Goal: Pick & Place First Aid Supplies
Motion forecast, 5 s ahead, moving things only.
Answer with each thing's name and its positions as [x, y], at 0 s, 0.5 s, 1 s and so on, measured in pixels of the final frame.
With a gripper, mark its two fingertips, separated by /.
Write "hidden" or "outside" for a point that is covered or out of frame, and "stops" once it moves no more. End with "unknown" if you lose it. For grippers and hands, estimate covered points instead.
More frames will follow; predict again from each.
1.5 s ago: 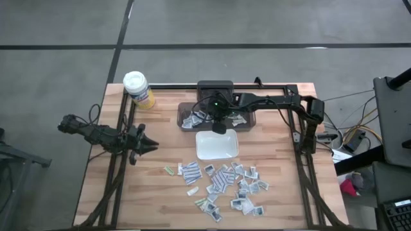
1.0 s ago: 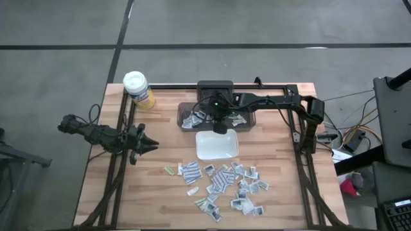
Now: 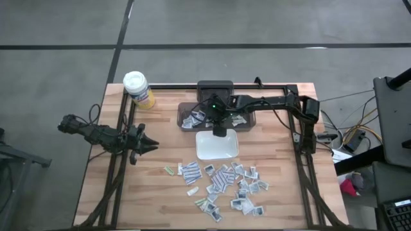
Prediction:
robot's right gripper: [210, 121]/[210, 121] [209, 123]/[209, 120] [217, 123]/[217, 120] [238, 150]/[238, 150] [251, 189]/[251, 189] [264, 209]/[265, 209] [265, 212]/[267, 210] [261, 216]/[264, 214] [257, 217]/[260, 216] [261, 211]/[264, 210] [265, 208]/[268, 207]

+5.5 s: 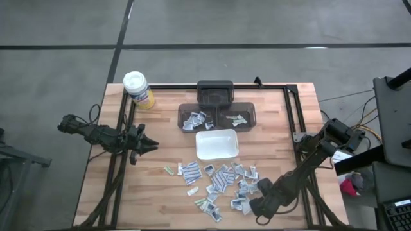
small wipe packet: hidden hidden hidden hidden hidden hidden hidden hidden [206, 130] [199, 114] [196, 110]
robot's left gripper: [159, 146]/[159, 149] [160, 146]/[159, 149] [160, 146]/[159, 150] [160, 146]/[159, 150] [160, 146]/[159, 150] [160, 145]/[159, 148] [157, 140]/[156, 143] [159, 142]/[157, 146] [169, 138]/[169, 142] [178, 121]/[180, 125] [186, 110]/[190, 116]
robot's right gripper: [263, 208]/[269, 206] [264, 206]/[270, 204] [266, 207]/[270, 206] [269, 206]/[270, 206] [273, 203]/[273, 203] [259, 202]/[259, 202] [237, 187]/[237, 187] [218, 148]/[218, 148] [211, 122]/[211, 122] [203, 107]/[203, 107] [201, 105]/[201, 105]

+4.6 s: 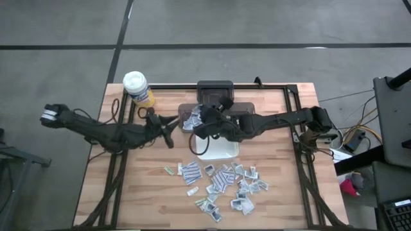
small wipe packet: [197, 111] [196, 110] [195, 109] [195, 108] [194, 109] [192, 111] [191, 115] [193, 119] stops
robot's left gripper: [178, 117]/[180, 120] [189, 111]/[192, 116] [192, 106]/[196, 112] [194, 104]/[197, 110] [196, 107]/[196, 107] [193, 108]/[193, 108] [190, 114]/[190, 114] [194, 119]/[194, 119] [197, 119]/[197, 119] [193, 118]/[193, 118] [190, 118]/[190, 118]
robot's right gripper: [203, 106]/[203, 106] [202, 103]/[202, 103] [202, 103]/[202, 103] [202, 103]/[202, 103] [199, 104]/[199, 104] [207, 109]/[208, 108] [225, 111]/[226, 109] [237, 113]/[237, 112] [240, 122]/[240, 121] [244, 125]/[244, 124] [244, 125]/[245, 124]

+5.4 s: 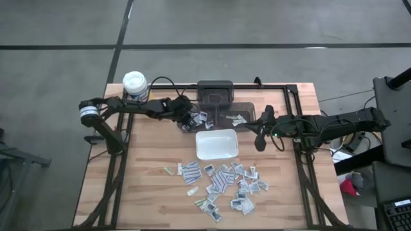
robot's left gripper: [190, 117]/[191, 118] [193, 112]/[196, 115] [182, 122]/[184, 125] [177, 160]/[178, 164] [175, 171]/[175, 175] [174, 169]/[173, 174] [170, 162]/[169, 167] [166, 156]/[165, 161] stops
robot's right gripper: [244, 125]/[245, 124] [244, 125]/[245, 124] [244, 125]/[245, 124] [244, 125]/[245, 124] [243, 133]/[243, 132] [237, 162]/[237, 161] [249, 185]/[249, 184] [251, 198]/[251, 197] [255, 197]/[255, 195] [256, 197]/[256, 193] [255, 195]/[254, 192]

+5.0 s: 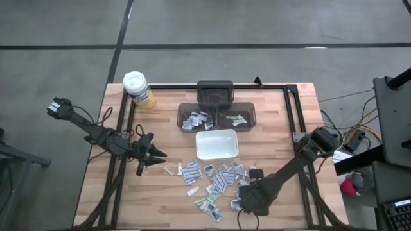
small wipe packet: hidden hidden hidden hidden hidden hidden hidden hidden hidden [217, 175] [199, 163]
robot's left gripper: [166, 156]/[165, 161] [166, 157]/[165, 161] [166, 157]/[165, 161] [166, 157]/[165, 161] [166, 157]/[165, 161] [166, 157]/[165, 161] [166, 157]/[165, 162] [166, 157]/[165, 162] [167, 157]/[166, 162] [171, 158]/[169, 163] [177, 158]/[175, 163]
robot's right gripper: [255, 195]/[254, 192] [254, 194]/[254, 193] [254, 193]/[254, 193] [254, 194]/[254, 194] [251, 198]/[251, 196] [251, 197]/[251, 192] [251, 195]/[251, 193] [258, 195]/[258, 195] [240, 196]/[240, 196] [220, 176]/[220, 176] [201, 163]/[201, 163]

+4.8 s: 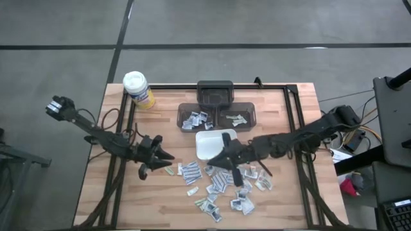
small wipe packet: [205, 161] [190, 166] [186, 163] [186, 161] [186, 158] [185, 158] [186, 157] [190, 150] [192, 134] [192, 121] [195, 120]
robot's left gripper: [174, 159]/[172, 164] [182, 156]/[180, 161] [183, 161]/[181, 166] [186, 157]/[183, 162] [187, 159]/[185, 164] [189, 162]/[188, 164] [189, 164]/[189, 164] [194, 153]/[194, 153] [194, 135]/[194, 135] [192, 122]/[192, 122] [197, 121]/[197, 121]
robot's right gripper: [208, 162]/[208, 162] [194, 168]/[194, 168] [190, 165]/[190, 165] [190, 163]/[190, 163] [189, 159]/[189, 159] [189, 159]/[189, 159] [191, 158]/[191, 158] [211, 166]/[210, 166] [227, 160]/[227, 160] [237, 153]/[237, 153] [246, 144]/[246, 144]

